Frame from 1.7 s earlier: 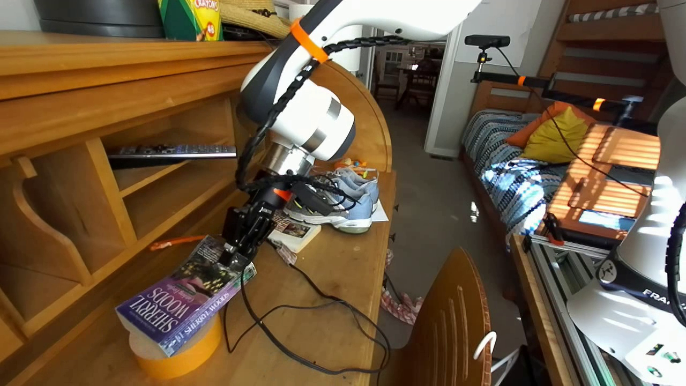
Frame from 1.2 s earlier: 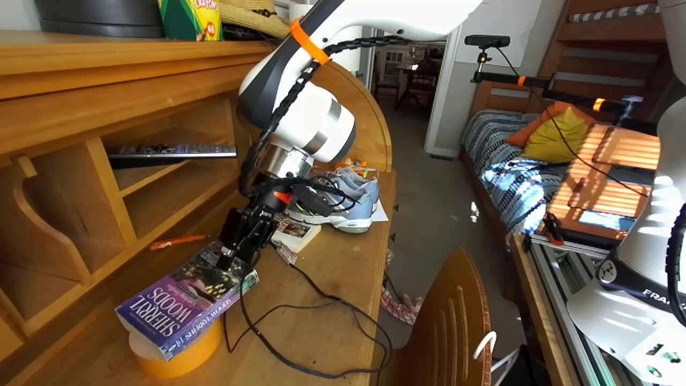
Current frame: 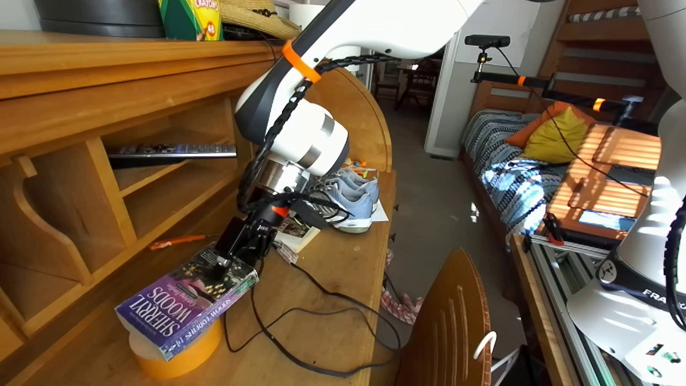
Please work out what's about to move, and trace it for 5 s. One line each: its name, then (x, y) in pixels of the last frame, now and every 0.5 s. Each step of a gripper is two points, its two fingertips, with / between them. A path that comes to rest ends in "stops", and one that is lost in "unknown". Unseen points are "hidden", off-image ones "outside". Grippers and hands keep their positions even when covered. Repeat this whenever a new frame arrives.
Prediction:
purple paperback book: (188, 299) (188, 299) (182, 304) (184, 305) (195, 303) (206, 301) (240, 285) (269, 270) (271, 256) (278, 218) (292, 176)
gripper: (245, 276)/(221, 280) (231, 286)/(207, 288) (218, 294)/(200, 294) (206, 293)/(196, 292) (203, 287)/(198, 286) (230, 289)/(227, 288) (267, 280)/(263, 279) (289, 268)/(283, 267) (285, 256)/(277, 253) (292, 225)/(283, 217) (305, 181)/(298, 171)

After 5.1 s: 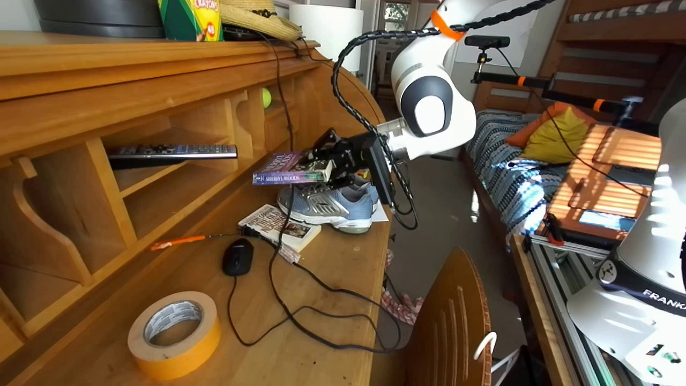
purple paperback book: (294, 170) (268, 185) (256, 186) (244, 176) (224, 180) (221, 175) (214, 175) (207, 175) (195, 175) stops
gripper: (306, 175)/(300, 164) (284, 190)/(278, 178) (272, 194)/(265, 183) (261, 184)/(254, 173) (240, 186)/(233, 175) (237, 182)/(230, 171) (236, 182)/(229, 171) (224, 180)/(216, 168) (208, 181)/(199, 169) (211, 183)/(197, 165) (210, 183)/(201, 171)

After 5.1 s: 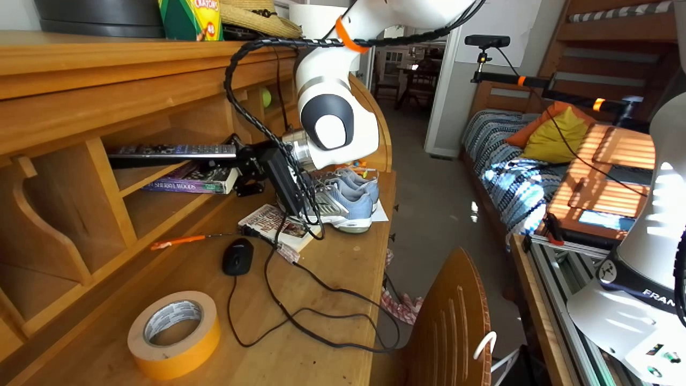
purple paperback book: (194, 177) (203, 178) (208, 178) (202, 180) (193, 181) (193, 182) (197, 182) (202, 178) (200, 177) (191, 177) (193, 178)
gripper: (210, 183)/(202, 172) (223, 185)/(215, 174) (228, 185)/(220, 174) (223, 186)/(215, 175) (211, 188)/(203, 176) (213, 193)/(198, 173) (233, 203)/(217, 184) (242, 184)/(234, 173) (233, 182)/(225, 171) (222, 185)/(213, 174) (223, 191)/(205, 167)

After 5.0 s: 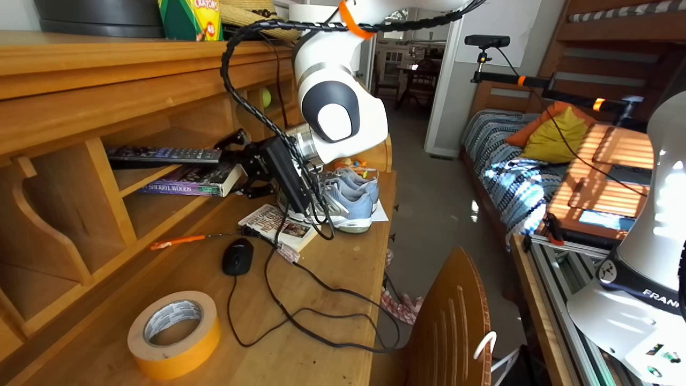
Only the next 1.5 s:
gripper: (223, 191)/(205, 167) (259, 207)/(234, 175) (308, 245)/(279, 228) (371, 220)/(343, 223)

